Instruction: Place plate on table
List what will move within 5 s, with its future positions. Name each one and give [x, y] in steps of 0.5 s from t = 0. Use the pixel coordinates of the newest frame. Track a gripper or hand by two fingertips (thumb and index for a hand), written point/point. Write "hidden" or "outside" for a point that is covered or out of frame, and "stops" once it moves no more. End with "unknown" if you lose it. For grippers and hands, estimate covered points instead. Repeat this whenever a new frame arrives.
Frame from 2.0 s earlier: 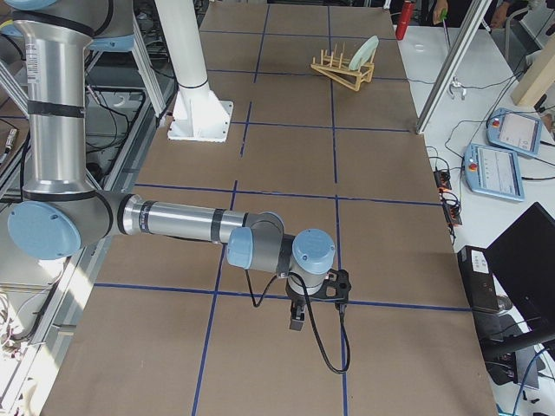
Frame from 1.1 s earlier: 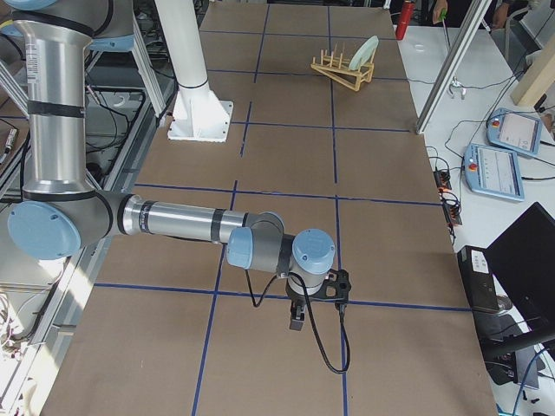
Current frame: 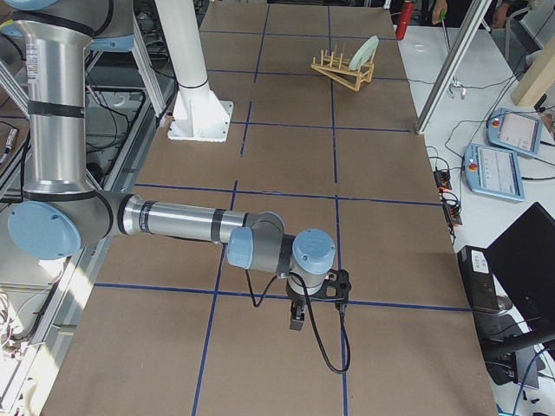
right gripper: outside [353, 16]/[359, 12] [356, 24]/[362, 20] [359, 34]/[365, 29] [362, 43]/[368, 38] [363, 45]/[369, 40] [365, 44]/[369, 40] [366, 43]/[369, 41] [368, 39]/[370, 37] [367, 35]/[370, 33] [363, 31]/[366, 29]

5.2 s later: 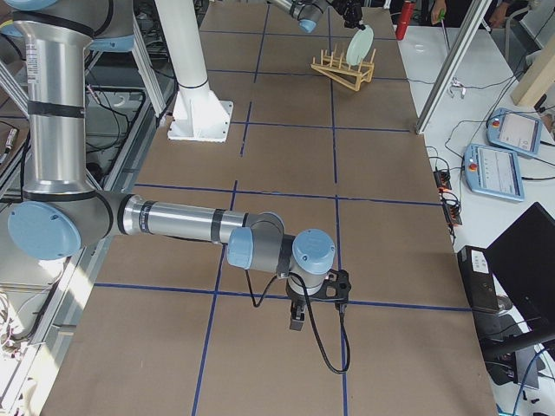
pale green plate: [360, 45] [361, 38] [362, 29] [361, 15] [357, 7] [350, 9] [338, 26] [325, 43] [314, 59] [309, 71] [304, 86]
reacher tool with green handle: [450, 52] [450, 52] [450, 52] [450, 52] [450, 52] [451, 49] [457, 47] [463, 46] [469, 45] stops
right gripper: [362, 29]/[364, 28] [363, 20]/[365, 18] [364, 15]/[367, 13] outside outside outside outside outside [307, 65]/[307, 61] [296, 82]/[296, 79] [290, 92]/[293, 86]
hand on the left: [444, 16]/[438, 23] [444, 16]/[438, 23] [444, 16]/[438, 23] [444, 16]/[438, 23] [444, 15]/[438, 22] [447, 8]/[440, 17] [454, 6]/[449, 13] [463, 4]/[458, 8] [469, 3]/[466, 5] outside outside

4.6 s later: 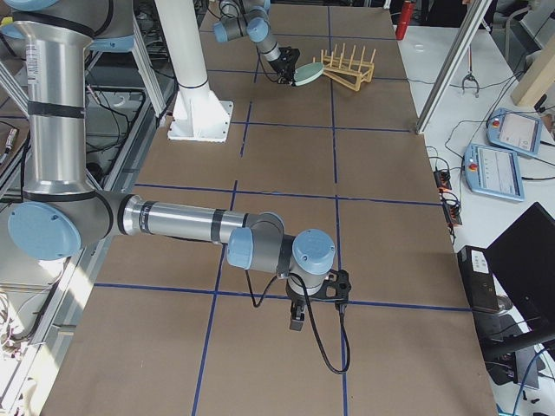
pale green plate: [308, 74] [303, 89] [302, 95] stops
reacher tool with green handle: [470, 45] [470, 45] [468, 46] [466, 46] [468, 47] [463, 48] [458, 50] [455, 50] stops
right gripper: [293, 86]/[294, 82] [289, 94]/[293, 87] [289, 92]/[296, 81] [291, 83]/[300, 69] [307, 65]/[317, 50] outside outside outside outside outside outside

